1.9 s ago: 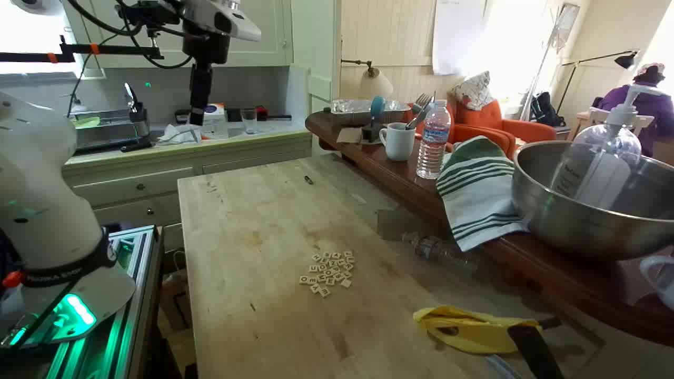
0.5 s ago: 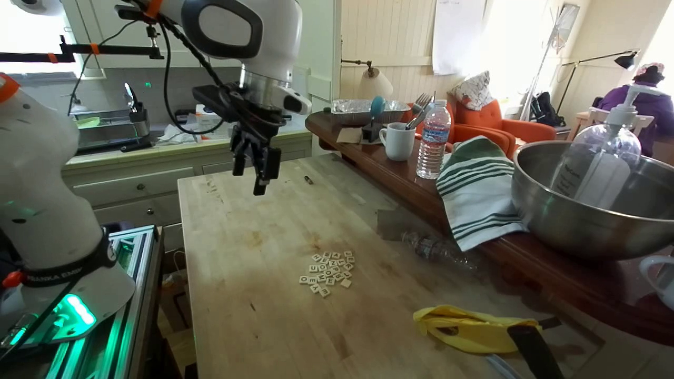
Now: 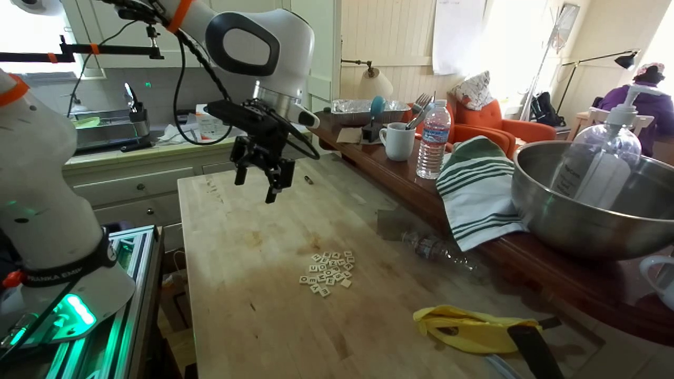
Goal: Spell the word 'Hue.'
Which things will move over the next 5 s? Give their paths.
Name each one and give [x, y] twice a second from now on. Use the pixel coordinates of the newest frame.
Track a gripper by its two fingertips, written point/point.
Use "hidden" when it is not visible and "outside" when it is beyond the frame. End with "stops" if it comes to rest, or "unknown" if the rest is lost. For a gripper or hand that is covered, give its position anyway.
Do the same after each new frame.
cream letter tile H: [317, 258] [317, 258] [317, 258] [317, 258] [317, 258] [317, 258] [317, 258] [317, 258] [316, 257] [312, 244] [309, 239]
gripper: [269, 203]/[240, 186] [275, 204]/[246, 189] [298, 222]/[269, 209] [300, 234]/[273, 217] [308, 243]/[288, 231] [307, 254]/[302, 251] [318, 254]/[318, 254] [316, 257]/[316, 256] [315, 257]/[315, 256] [312, 242]/[312, 242] [307, 234]/[306, 234]

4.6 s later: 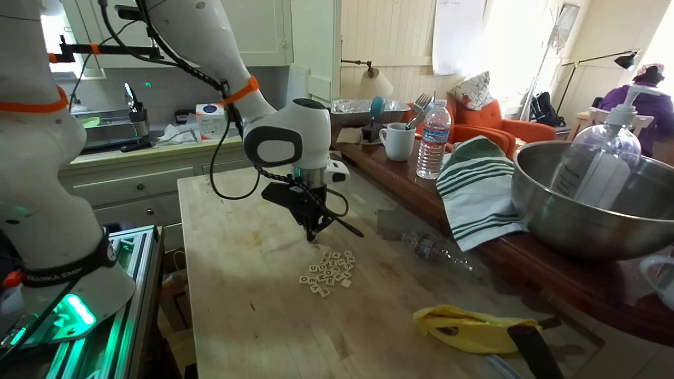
cream letter tile U: [314, 268] [314, 268] [314, 268] [314, 268] hidden hidden hidden [313, 267] [312, 261] [313, 255] [313, 247]
gripper: [312, 240]/[311, 239] [306, 233]/[306, 233] [306, 232]/[306, 231] [308, 232]/[308, 232] [307, 256]/[307, 256] [313, 266]/[313, 266] [315, 270]/[315, 270] [315, 264]/[314, 263] [312, 259]/[312, 259] [314, 253]/[313, 253] [313, 244]/[312, 243]

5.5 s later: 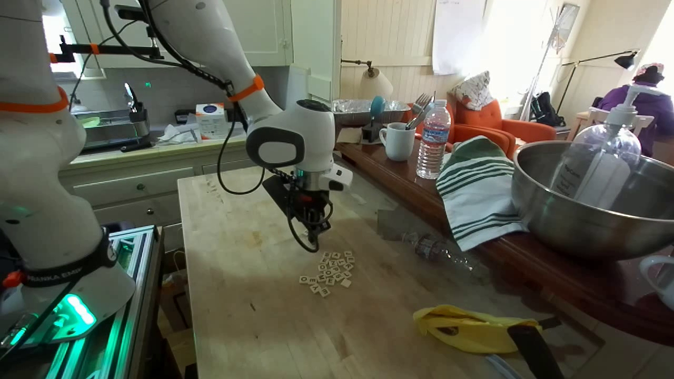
gripper: [313, 241]/[313, 240] [312, 239]/[312, 239] [311, 239]/[311, 238] [311, 238]/[311, 238] [310, 237]/[310, 237] [310, 236]/[310, 236] [309, 235]/[309, 235] [314, 228]/[314, 228] [310, 238]/[310, 238] [311, 251]/[310, 251] [313, 255]/[312, 255]

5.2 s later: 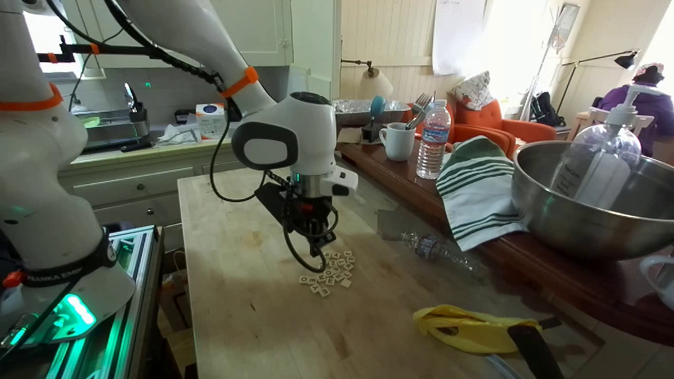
cream letter tile E: [323, 261] [323, 261] [323, 261] [321, 261] [317, 260] [315, 253] [314, 245] [315, 242] [316, 240] stops
gripper: [315, 255]/[315, 255] [320, 257]/[320, 256] [326, 260]/[326, 260] [326, 260]/[325, 260] [318, 259]/[318, 258] [316, 253]/[316, 252] [314, 244]/[314, 244] [315, 241]/[315, 240] stops

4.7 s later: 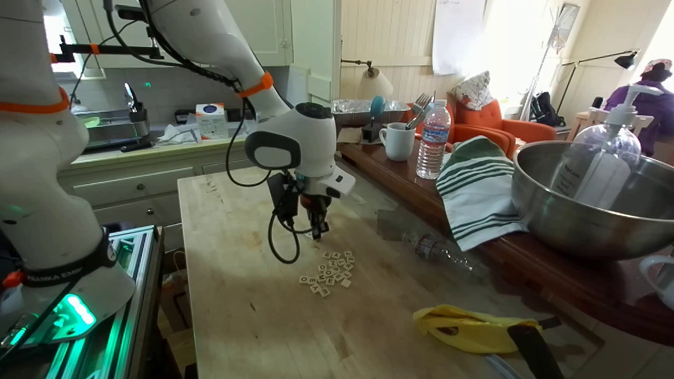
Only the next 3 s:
gripper: [316, 237]/[316, 237] [315, 236]/[315, 236] [315, 236]/[315, 236] [316, 234]/[315, 233] [315, 228]/[315, 228] [318, 231]/[308, 225] [327, 226]/[302, 216]

